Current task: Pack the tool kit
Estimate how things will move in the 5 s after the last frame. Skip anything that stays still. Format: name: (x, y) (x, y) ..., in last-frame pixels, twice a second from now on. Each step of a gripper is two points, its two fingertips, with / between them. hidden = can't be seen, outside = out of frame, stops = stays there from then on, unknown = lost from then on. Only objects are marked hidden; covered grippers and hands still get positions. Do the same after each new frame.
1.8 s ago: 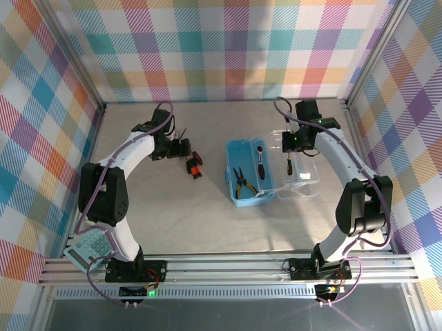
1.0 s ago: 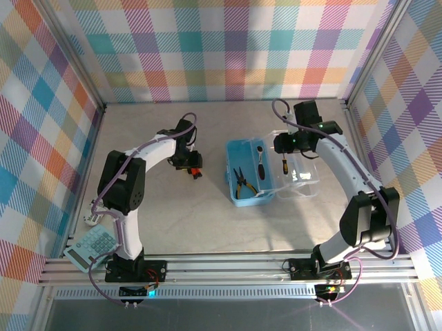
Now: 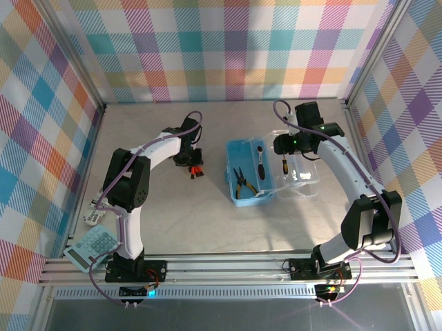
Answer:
red and black screwdriver: (193, 161) (191, 156) (212, 150) (231, 147) (236, 146) (249, 147) (298, 144) (306, 152) (307, 156) (299, 159) (298, 160)
robot's left gripper: (191, 165)/(193, 165) (190, 163)/(190, 163) (212, 151)/(212, 151) (233, 148)/(233, 148) (235, 148)/(235, 148) (227, 145)/(238, 146) (177, 149)/(198, 145) (173, 155)/(195, 152) (173, 156)/(195, 153) (173, 158)/(195, 154) (172, 162)/(191, 160)
robot's right gripper: (278, 148)/(290, 146) (276, 146)/(289, 144) (263, 137)/(274, 137) (235, 134)/(245, 135) (232, 134)/(236, 135) (240, 135)/(240, 135) (301, 132)/(301, 132) (306, 142)/(306, 142) (305, 144)/(305, 144) (297, 144)/(303, 145) (265, 142)/(288, 138)

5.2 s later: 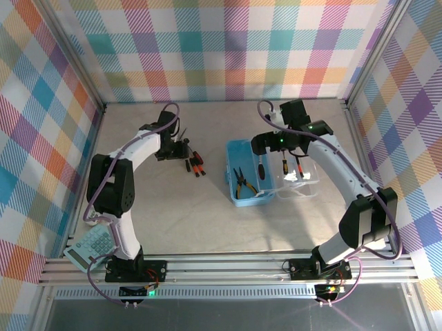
file with yellow-black handle: (178, 143) (177, 143) (174, 143) (166, 144) (154, 143) (163, 136) (209, 128) (237, 127) (242, 131) (263, 129) (281, 136)
robot's left gripper: (168, 157)/(183, 156) (166, 151)/(175, 150) (168, 152)/(171, 152) (165, 158)/(165, 158) (148, 154)/(149, 154) (161, 151)/(162, 151) (208, 141)/(209, 141) (233, 142)/(234, 142) (240, 146)/(240, 146) (233, 144)/(244, 142) (186, 150)/(206, 146)
robot's right gripper: (256, 146)/(279, 141) (255, 149)/(278, 143) (255, 149)/(278, 143) (255, 149)/(278, 143) (255, 149)/(277, 144) (253, 149)/(274, 144) (242, 139)/(261, 137) (238, 130)/(253, 131) (236, 133)/(241, 133) (248, 131)/(248, 131) (287, 140)/(288, 140)

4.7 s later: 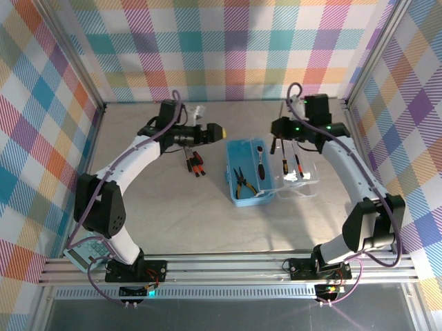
file with yellow-black handle: (277, 128) (283, 141) (289, 154) stops
red and black screwdriver: (192, 160) (192, 160) (192, 160) (192, 160) (193, 160) (193, 160) (193, 160) (192, 160) (190, 161) (188, 153) (218, 136)
robot's left gripper: (210, 139)/(225, 136) (183, 159)/(202, 156) (188, 170)/(198, 169) (187, 174)/(195, 174) (191, 175)/(199, 175) (192, 173)/(201, 173) (192, 171)/(201, 171) (189, 174)/(196, 175) (190, 174)/(192, 174) (186, 168)/(187, 168) (218, 149)/(218, 149)
robot's right gripper: (270, 129)/(270, 129) (291, 146)/(291, 146) (288, 152)/(290, 152) (285, 152)/(292, 152) (284, 151)/(292, 151) (284, 152)/(292, 151) (283, 152)/(291, 152) (283, 152)/(291, 152) (283, 152)/(292, 152) (276, 150)/(295, 150) (251, 137)/(269, 137)

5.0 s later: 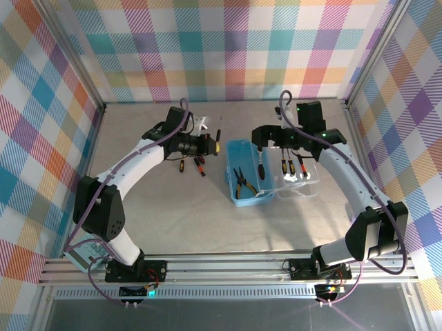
red and black screwdriver: (218, 136) (235, 133) (273, 130) (303, 142) (309, 153) (309, 155) (308, 157) stops
green-handled ratchet wrench: hidden (172, 137) hidden hidden hidden hidden (172, 137) (172, 137) (169, 136) (167, 140) (187, 141)
robot's left gripper: (217, 150)/(218, 150) (241, 147)/(241, 147) (224, 146)/(237, 145) (169, 154)/(191, 151) (167, 160)/(190, 159) (167, 162)/(189, 161) (165, 151)/(186, 148) (160, 140)/(178, 136) (164, 135)/(175, 132) (169, 138)/(169, 138) (177, 139)/(177, 139)
robot's right gripper: (252, 137)/(270, 138) (235, 128)/(245, 130) (254, 125)/(255, 125) (304, 142)/(306, 142) (306, 150)/(308, 150) (304, 153)/(306, 153) (299, 154)/(308, 153) (284, 150)/(306, 149) (282, 150)/(305, 148) (283, 148)/(305, 147) (276, 144)/(299, 143)

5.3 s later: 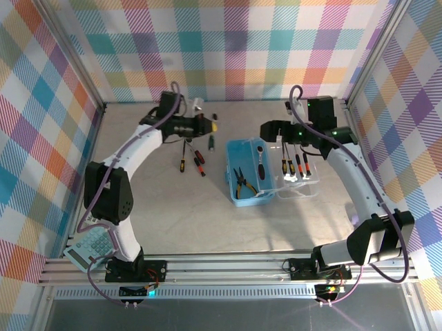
green-handled ratchet wrench: (213, 132) (241, 145) (245, 146) (256, 149) (269, 157) (269, 162) (270, 162) (274, 161) stops
file with yellow-black handle: (183, 156) (183, 156) (183, 156) (183, 156) (183, 156) (183, 156) (183, 156) (183, 156) (183, 156) (181, 156) (188, 146)
robot's left gripper: (214, 129)/(215, 129) (246, 138)/(247, 138) (253, 139)/(253, 139) (244, 140)/(252, 138) (180, 142)/(201, 138) (173, 153)/(195, 150) (170, 154)/(192, 151) (168, 158)/(188, 155) (174, 165)/(186, 164) (177, 166)/(181, 165) (180, 162)/(181, 162)
robot's right gripper: (261, 132)/(280, 132) (245, 123)/(260, 127) (244, 123)/(251, 125) (251, 125)/(253, 126) (263, 138)/(267, 138) (260, 141)/(264, 141) (261, 140)/(266, 139) (252, 137)/(270, 134) (246, 141)/(268, 135) stops

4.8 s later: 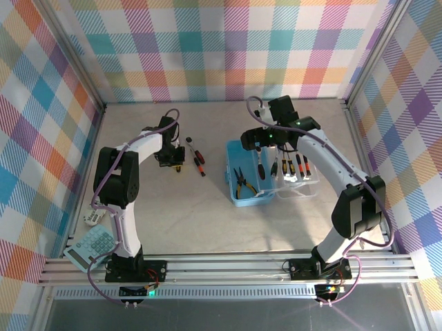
file with yellow-black handle: (178, 155) (204, 132) (224, 133) (244, 135) (264, 141) (283, 148) (288, 152) (285, 154) stops
robot's left gripper: (179, 165)/(180, 165) (203, 145)/(203, 145) (236, 150)/(236, 150) (229, 150)/(240, 150) (175, 147)/(196, 143) (172, 157)/(194, 153) (172, 157)/(194, 154) (172, 159)/(194, 155) (176, 157)/(196, 155) (182, 159)/(197, 158) (186, 158)/(198, 157)
robot's right gripper: (245, 142)/(267, 136) (235, 136)/(255, 134) (232, 127)/(242, 129) (240, 129)/(241, 129) (290, 131)/(290, 131) (290, 142)/(291, 142) (284, 144)/(284, 144) (277, 146)/(283, 146) (271, 136)/(291, 136) stops

